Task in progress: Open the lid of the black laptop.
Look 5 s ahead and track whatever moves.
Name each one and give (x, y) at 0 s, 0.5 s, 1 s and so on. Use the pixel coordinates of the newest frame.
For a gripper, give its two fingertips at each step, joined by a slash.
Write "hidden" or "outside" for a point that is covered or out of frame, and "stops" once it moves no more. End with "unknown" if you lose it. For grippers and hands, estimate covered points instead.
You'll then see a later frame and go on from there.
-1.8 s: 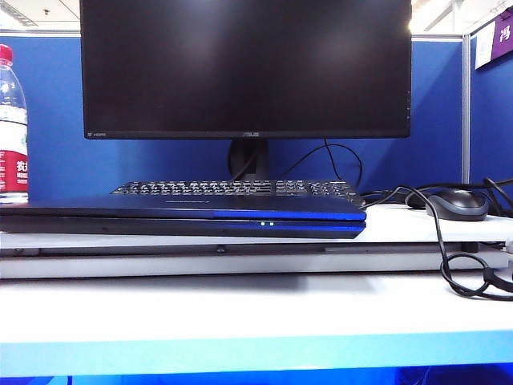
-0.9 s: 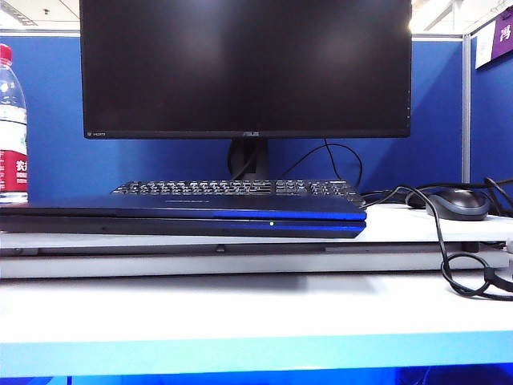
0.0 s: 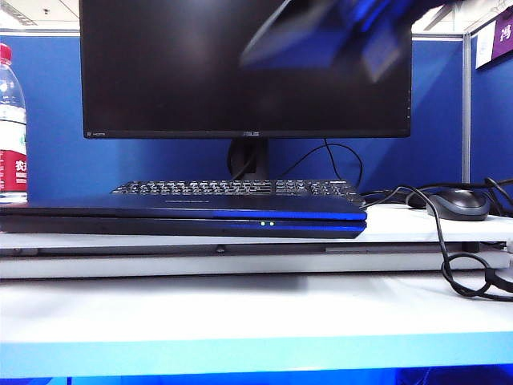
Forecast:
robot's left gripper: outside (40, 158)/(41, 157) (85, 215)/(86, 214) (82, 215)/(84, 215) (79, 216)/(81, 216) (72, 217)/(74, 217) (72, 218)/(74, 218) (74, 226)/(75, 226) (75, 223)/(76, 222) (75, 221)/(77, 221) (81, 213)/(82, 212)
robot's right gripper: (251, 41)/(251, 41) (229, 170)/(229, 170) (262, 213)/(262, 213) (270, 228)/(270, 228) (276, 228)/(276, 228) (275, 228)/(275, 228) (275, 227)/(275, 227) (275, 227)/(275, 227) (274, 224)/(274, 224) (273, 221)/(273, 221) (271, 212)/(271, 212)

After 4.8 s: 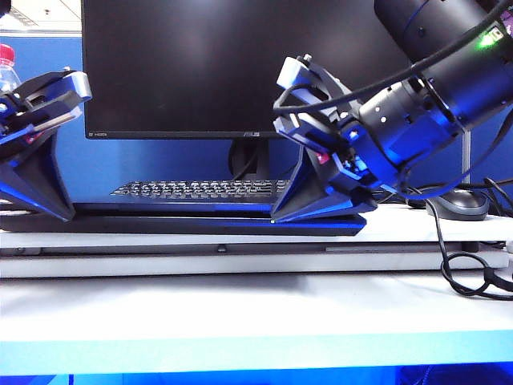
black laptop: (183, 214) (184, 202) (187, 184) (192, 164) (195, 152) (198, 141) (201, 136) (204, 136) stops
robot's left gripper: (78, 218)/(80, 218) (89, 199)/(90, 199) (99, 180)/(101, 180) (111, 141)/(112, 141) (118, 104)/(119, 103) (115, 71)/(116, 71) (115, 33)/(116, 33) (123, 26)/(124, 26) (137, 59)/(138, 59) (132, 49)/(133, 49) (137, 50)/(138, 50)
robot's right gripper: (274, 217)/(274, 217) (268, 198)/(268, 198) (269, 172)/(269, 172) (265, 132)/(265, 132) (269, 99)/(269, 99) (282, 77)/(282, 77) (276, 43)/(276, 43) (275, 33)/(275, 33) (276, 32)/(276, 32) (276, 32)/(276, 32) (286, 2)/(286, 2)

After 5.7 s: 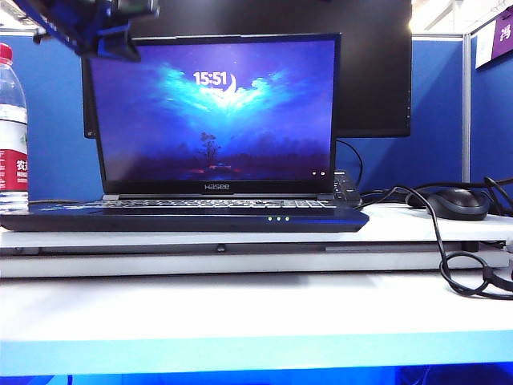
robot's left gripper: (143, 60)/(144, 60) (148, 73)/(149, 73) (149, 71)/(150, 71) (150, 62)/(151, 62) (158, 67)/(158, 67) (166, 73)/(167, 73) outside outside outside stops
robot's right gripper: outside (270, 16)/(270, 16) (267, 48)/(267, 48) (285, 40)/(285, 40) (302, 51)/(302, 51) (308, 53)/(308, 53) outside outside outside outside outside

